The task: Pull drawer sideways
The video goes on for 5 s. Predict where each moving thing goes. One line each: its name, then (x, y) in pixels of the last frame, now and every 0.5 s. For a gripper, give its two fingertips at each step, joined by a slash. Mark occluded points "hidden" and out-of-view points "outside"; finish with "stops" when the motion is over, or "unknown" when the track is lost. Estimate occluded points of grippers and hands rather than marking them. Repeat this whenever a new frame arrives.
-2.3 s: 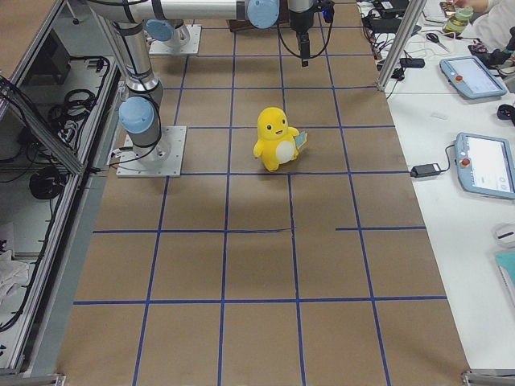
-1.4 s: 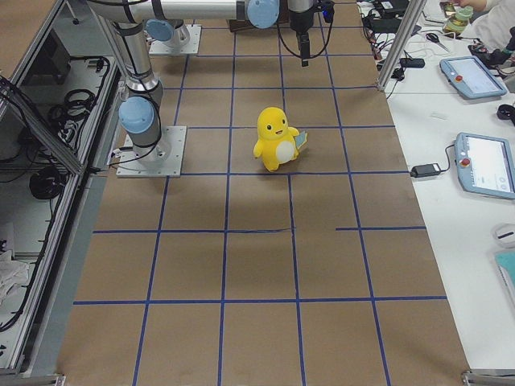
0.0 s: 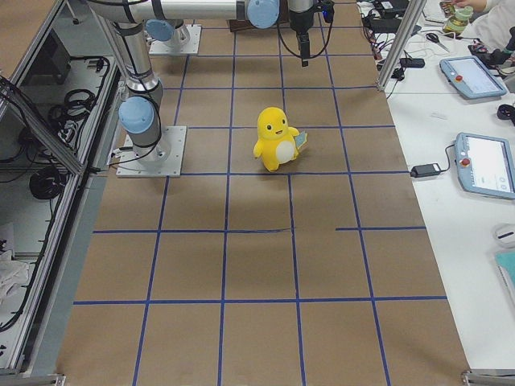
robot's left gripper: outside outside outside outside outside outside outside outside/(262, 7) outside/(257, 16) outside/(258, 15) outside/(261, 12)

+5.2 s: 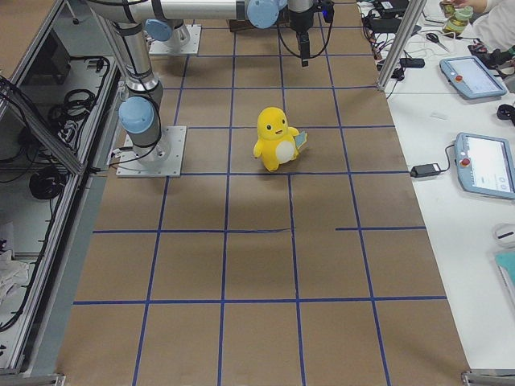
robot's left gripper: outside/(260, 13) outside/(256, 9) outside/(255, 4) outside/(255, 3) outside/(257, 3) (258, 1)/(258, 4) (258, 1)/(258, 4) (258, 1)/(258, 5) (259, 3)/(259, 6) stops

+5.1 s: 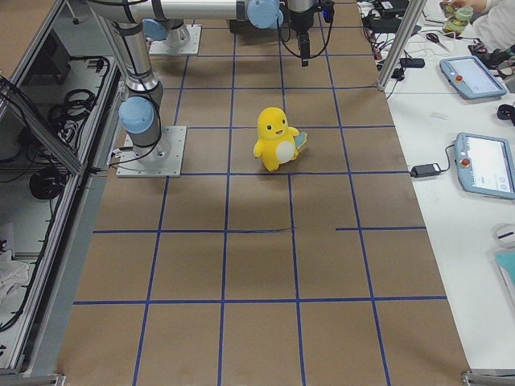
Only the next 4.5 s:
robot's left gripper: (259, 6)/(259, 10) (259, 7)/(259, 11) (259, 7)/(259, 11) (259, 8)/(259, 12) (259, 9)/(259, 13) (259, 8)/(259, 12) (259, 8)/(259, 13) (260, 1)/(259, 20) stops

